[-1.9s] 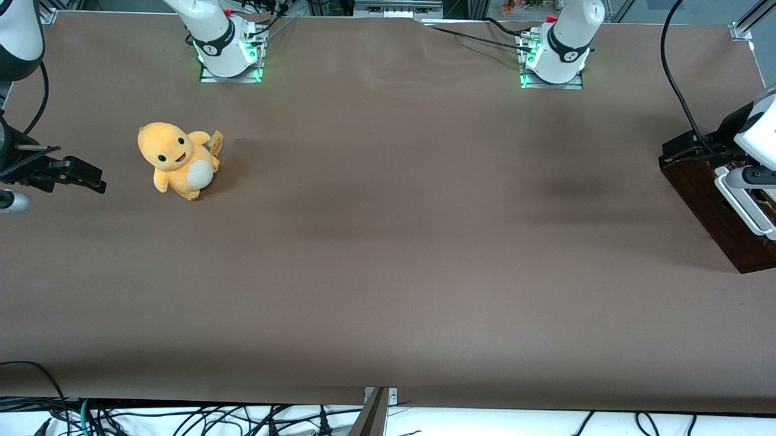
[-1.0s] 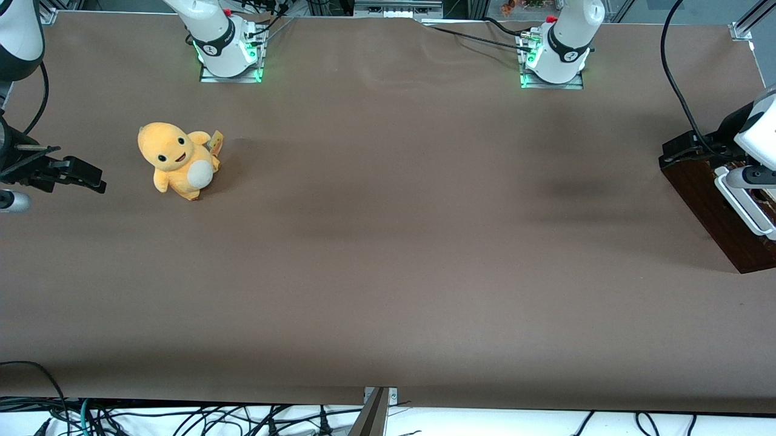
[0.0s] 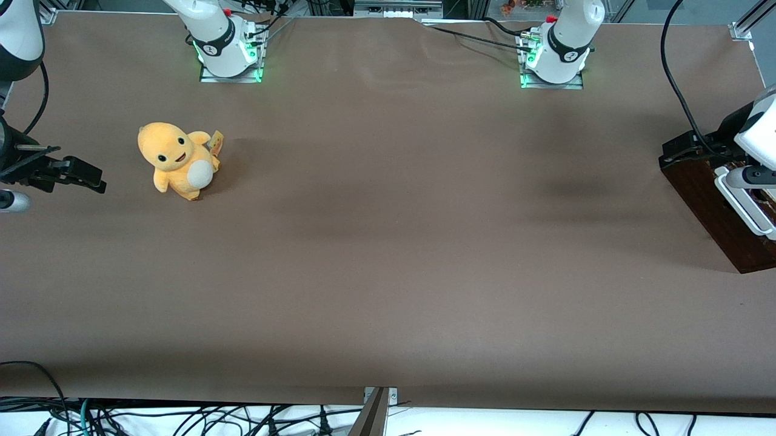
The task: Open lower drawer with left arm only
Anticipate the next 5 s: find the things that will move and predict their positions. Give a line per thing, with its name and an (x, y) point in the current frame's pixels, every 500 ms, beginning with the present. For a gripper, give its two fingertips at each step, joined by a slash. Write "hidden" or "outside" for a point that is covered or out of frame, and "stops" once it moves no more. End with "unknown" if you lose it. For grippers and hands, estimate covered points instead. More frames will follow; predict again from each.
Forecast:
gripper: (661, 163)/(708, 163) (661, 163)/(708, 163) (659, 165)/(705, 165) (641, 180)/(684, 180) (635, 191)/(680, 185) (657, 191)/(702, 185) (675, 196)/(717, 193) (704, 196)/(744, 195) (709, 197)/(749, 196) (724, 199)/(761, 199) (732, 198)/(752, 198)

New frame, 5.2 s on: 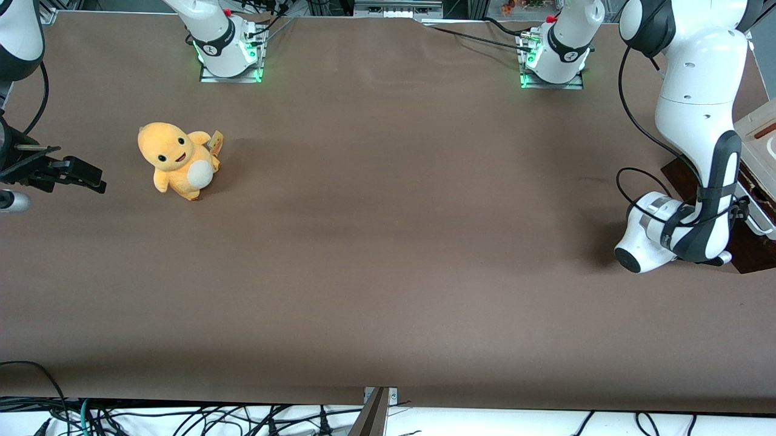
dark wooden lower drawer with white handle: (761, 201) (761, 201) (756, 203) (751, 205) (745, 207) (740, 209) stops
gripper: (736, 198)/(747, 198) (735, 199)/(746, 199) (728, 203)/(739, 203) (715, 209)/(726, 209) (709, 212)/(719, 211) (699, 212)/(715, 212) (661, 222)/(698, 220) (615, 233)/(654, 225) (595, 241)/(635, 228) (629, 226)/(673, 224) (650, 199)/(697, 201)

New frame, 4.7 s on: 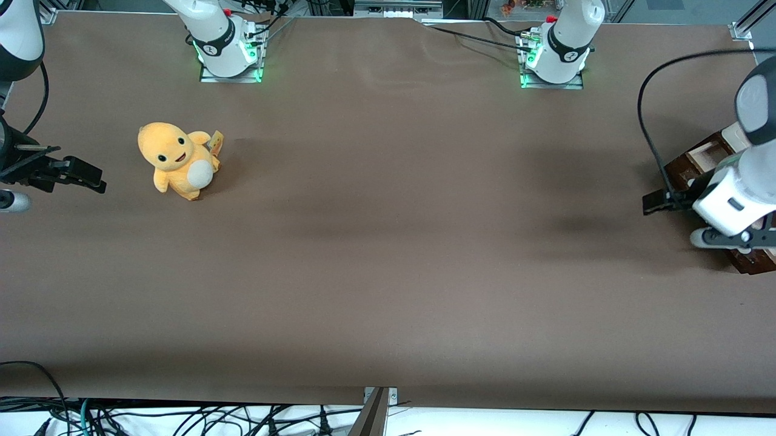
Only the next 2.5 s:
gripper: (644, 211)/(690, 212) (645, 189)/(691, 192) (642, 177)/(687, 180) (635, 170)/(681, 174) stops

